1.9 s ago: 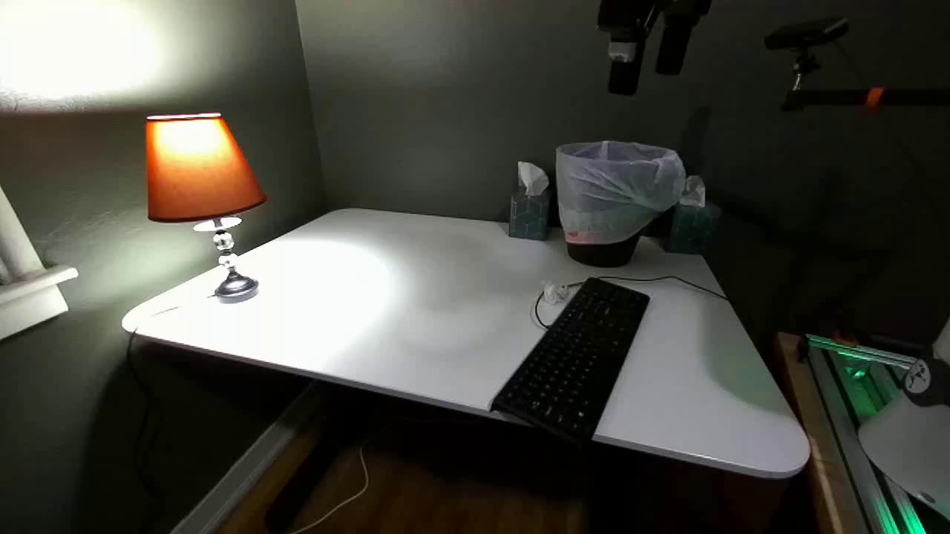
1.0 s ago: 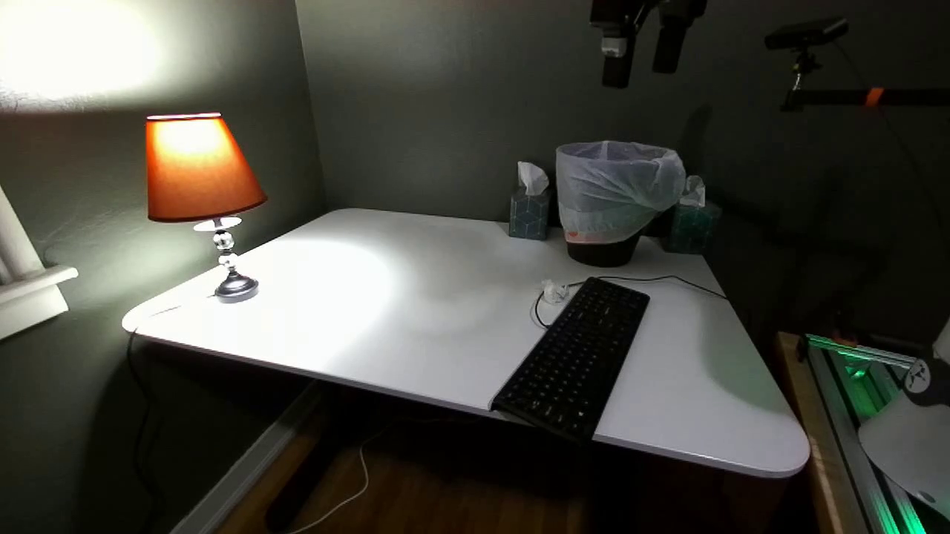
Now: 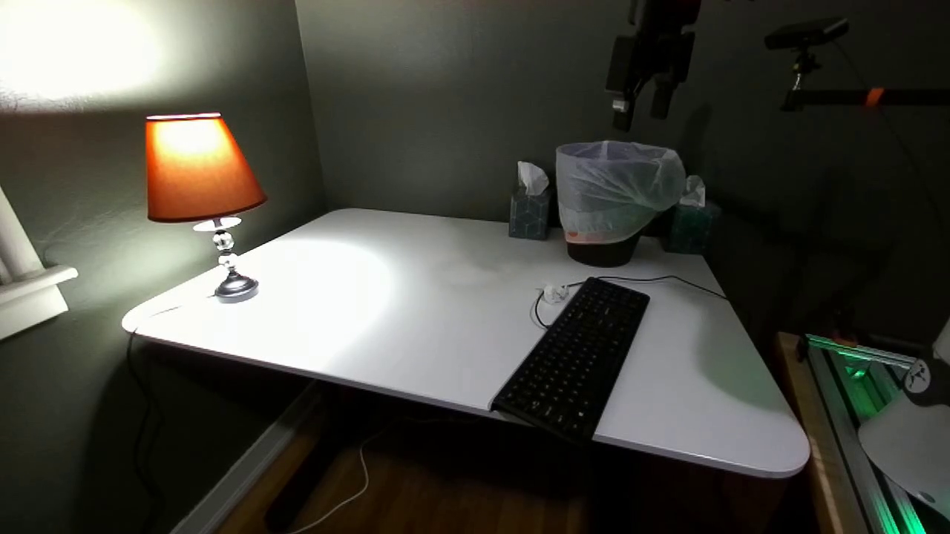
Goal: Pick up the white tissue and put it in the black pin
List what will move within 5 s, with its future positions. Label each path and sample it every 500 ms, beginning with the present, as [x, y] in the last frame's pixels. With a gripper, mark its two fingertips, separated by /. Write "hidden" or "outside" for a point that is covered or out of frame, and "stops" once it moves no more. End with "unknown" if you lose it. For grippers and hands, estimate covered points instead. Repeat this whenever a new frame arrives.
gripper: [656, 119]/[623, 131] [658, 128]/[625, 140] [658, 151]/[623, 162] [634, 195]/[600, 205] [615, 230]/[583, 240] [613, 233]/[581, 244] [601, 244]/[574, 258] [587, 255]/[565, 271] [579, 265]/[557, 280] [567, 274]/[546, 288] [559, 285]/[546, 294]

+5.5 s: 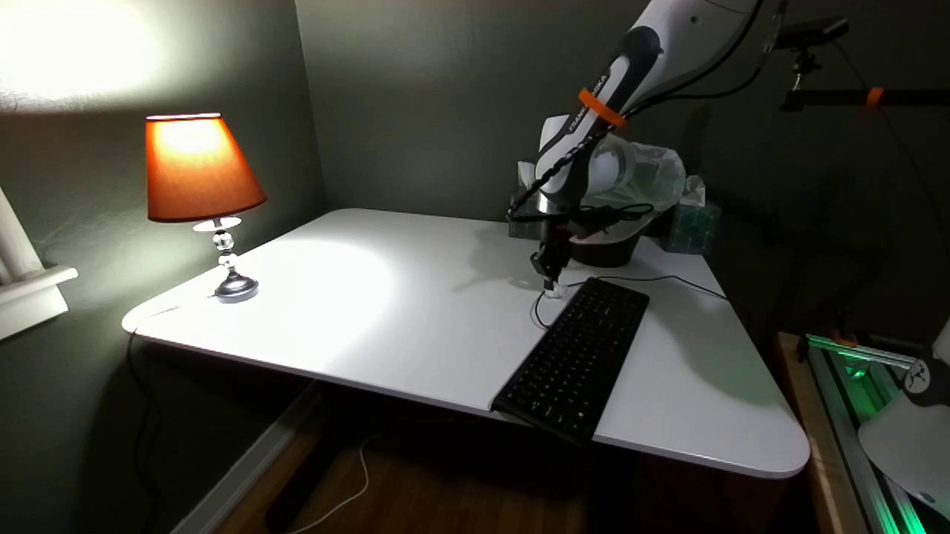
crumpled white tissue: [552, 289] [549, 278] [549, 249] [559, 201] [569, 153] [580, 108] [590, 98] [601, 89] [609, 82] hidden hidden
gripper: [552, 287]/[549, 288] [548, 277]/[546, 278] [547, 250]/[545, 251] [550, 208]/[547, 209] [563, 153]/[560, 153] [578, 100]/[575, 100] [591, 81]/[588, 80] [607, 76]/[604, 74] [617, 77]/[613, 75] [626, 81]/[611, 71] [636, 81]/[602, 59]

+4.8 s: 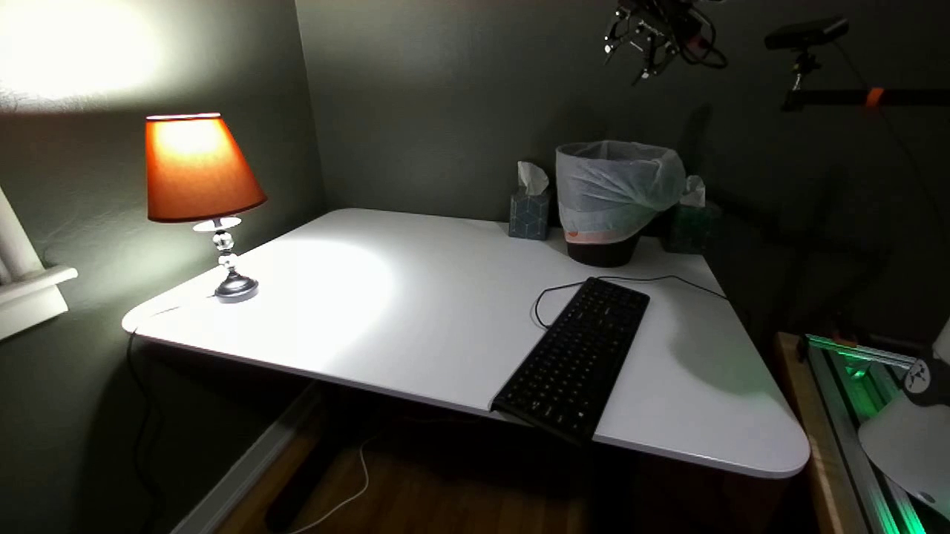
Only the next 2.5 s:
gripper: [633, 82]/[606, 64] [633, 86]/[594, 70] [637, 106]/[594, 107] [622, 124]/[583, 136] [615, 139]/[584, 157] [614, 148]/[588, 168]

